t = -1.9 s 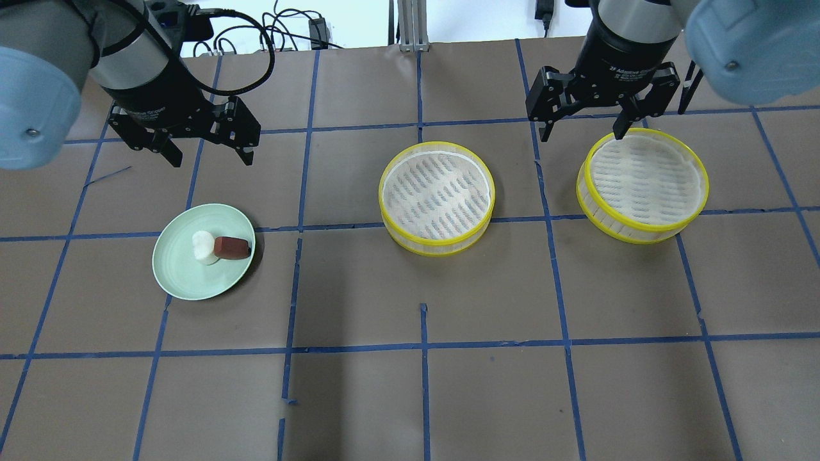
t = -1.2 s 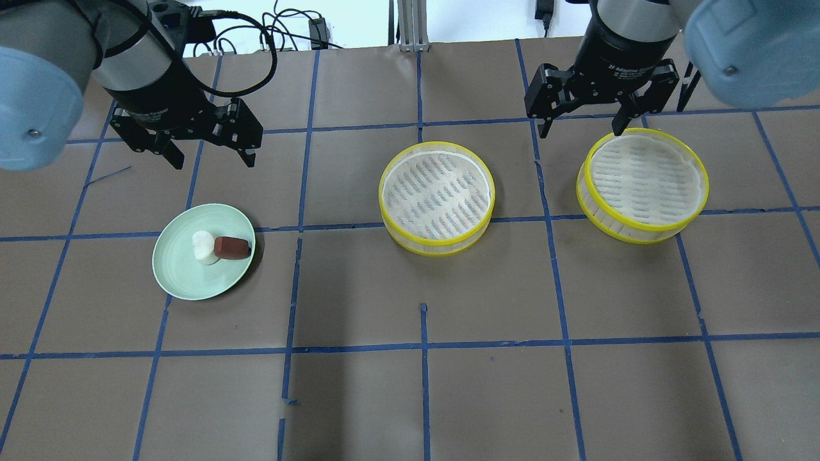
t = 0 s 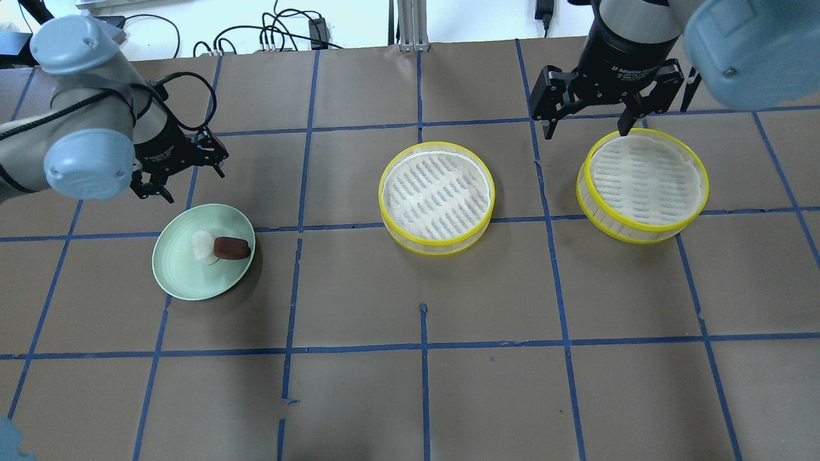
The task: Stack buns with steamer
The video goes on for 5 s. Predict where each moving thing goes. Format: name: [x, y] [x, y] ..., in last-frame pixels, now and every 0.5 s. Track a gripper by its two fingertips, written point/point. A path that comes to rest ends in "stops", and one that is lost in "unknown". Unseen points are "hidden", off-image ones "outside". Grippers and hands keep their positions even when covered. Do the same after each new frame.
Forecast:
white bun: [204, 247] [204, 247] [204, 247] [204, 246] [207, 242] [207, 213] [299, 175] [397, 179] [426, 186] [430, 190] [419, 195]
robot's left gripper: [172, 197]/[219, 174] [173, 226]/[213, 199] [188, 248]/[222, 220] [193, 253]/[223, 228] [201, 245]/[215, 234] [194, 214]/[198, 212] [294, 164]/[298, 161] [397, 174]/[400, 172] [417, 188]/[428, 183] [403, 191]/[442, 171] [398, 185]/[441, 163]
robot's right gripper: [549, 132]/[617, 130] [549, 133]/[617, 130] [548, 134]/[617, 132] [549, 136]/[617, 134] [548, 137]/[617, 135] [548, 137]/[617, 135] [549, 139]/[617, 136] [549, 139]/[617, 136] [550, 139]/[618, 136] [590, 144]/[660, 139] [693, 155]/[763, 154]

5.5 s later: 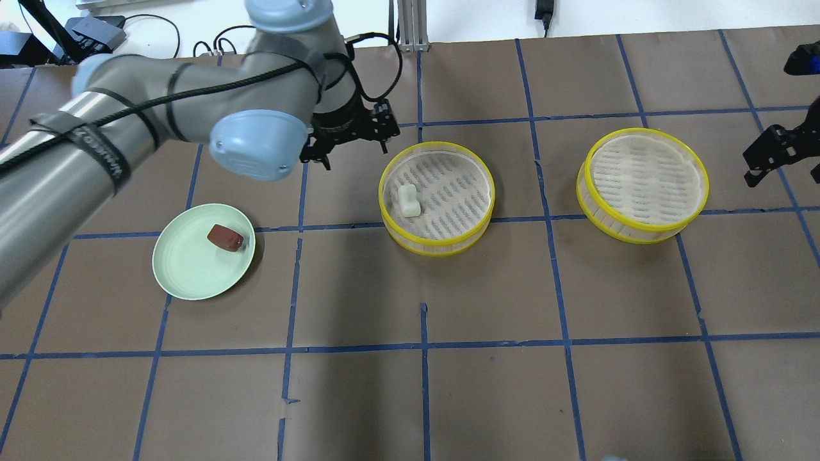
yellow-rimmed steamer basket: [643, 184] [643, 184] [643, 184] [643, 184] [643, 184] [644, 185] [654, 184] [604, 170] [529, 150] [492, 157] [465, 170]
robot's left gripper: [328, 165]/[380, 149] [235, 166]/[294, 158] [231, 167]/[290, 160] [227, 166]/[287, 160] [231, 161]/[292, 156] [233, 165]/[293, 160] [234, 168]/[295, 162] [237, 170]/[297, 164] [237, 170]/[297, 164] [239, 171]/[299, 165] [250, 173]/[309, 167]
robot's right gripper: [751, 182]/[813, 179] [747, 203]/[799, 197] [729, 180]/[778, 180] [701, 174]/[747, 175] [687, 175]/[731, 176] [689, 183]/[716, 183] [707, 176]/[711, 176] [685, 157]/[689, 157] [594, 143]/[598, 143] [531, 156]/[535, 157] [519, 171]/[523, 171]

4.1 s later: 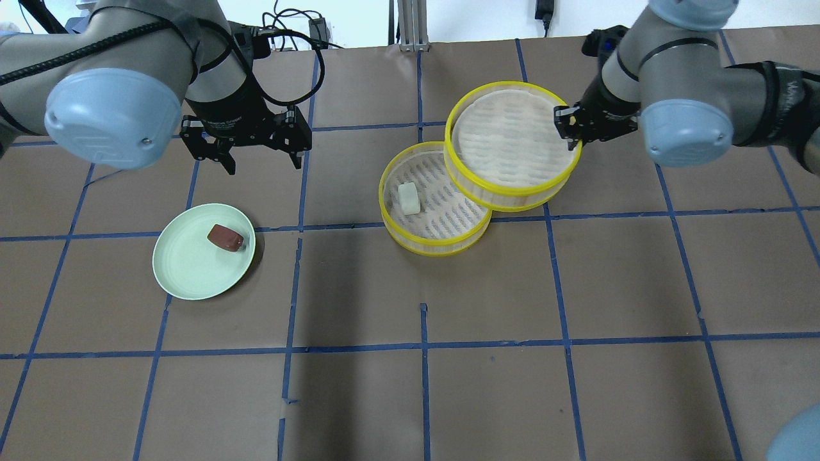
yellow-rimmed steamer basket: [512, 146] [486, 159] [460, 173] [449, 173] [442, 169] [438, 174] stops
robot's left gripper: [237, 170]/[296, 164] [241, 171]/[301, 165] [250, 173]/[310, 167] [251, 173]/[310, 167] [250, 172]/[310, 167] [250, 172]/[309, 166] [250, 173]/[310, 167] [250, 173]/[310, 167] [248, 174]/[306, 170] [209, 188]/[264, 184] [200, 217]/[249, 213]
robot's right gripper: [573, 143]/[577, 144] [527, 163]/[531, 163] [517, 171]/[521, 171] [504, 170]/[508, 170] [499, 166]/[503, 167] [495, 173]/[500, 173] [493, 177]/[498, 177] [488, 177]/[502, 178] [490, 162]/[537, 164] [535, 159]/[599, 161] [559, 150]/[630, 152]

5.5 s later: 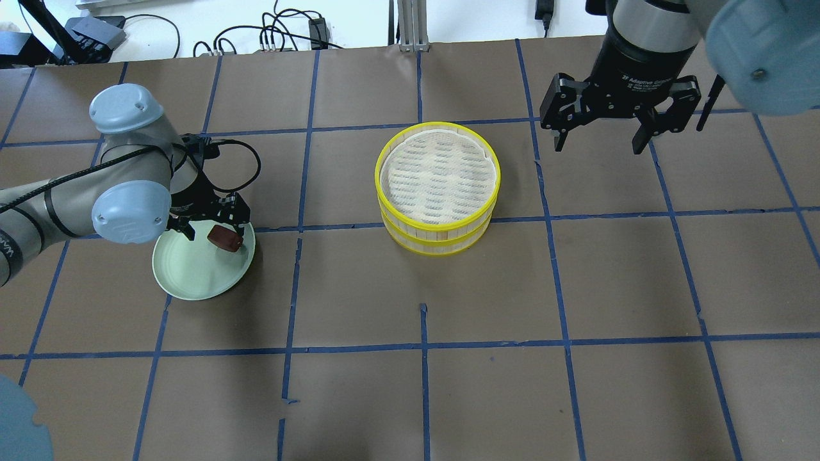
brown bun: [225, 237] [225, 237] [225, 229] [224, 208] [264, 191] [358, 179] [429, 173] [433, 184] [449, 183] stops
robot's left gripper: [196, 236]/[241, 232] [200, 239]/[240, 236] [210, 242]/[238, 239] [217, 224]/[223, 224] [249, 166]/[255, 165] [371, 158]/[376, 155] [428, 172]/[433, 169] [421, 176]/[447, 164] [399, 165]/[440, 147] [285, 149]/[341, 140] [190, 165]/[256, 165]
robot's right gripper: [559, 145]/[631, 148] [557, 147]/[628, 150] [556, 148]/[627, 151] [556, 148]/[627, 151] [557, 147]/[628, 150] [556, 148]/[628, 151] [556, 148]/[628, 151] [557, 147]/[629, 150] [557, 146]/[629, 149] [551, 148]/[623, 151] [539, 152]/[611, 154]

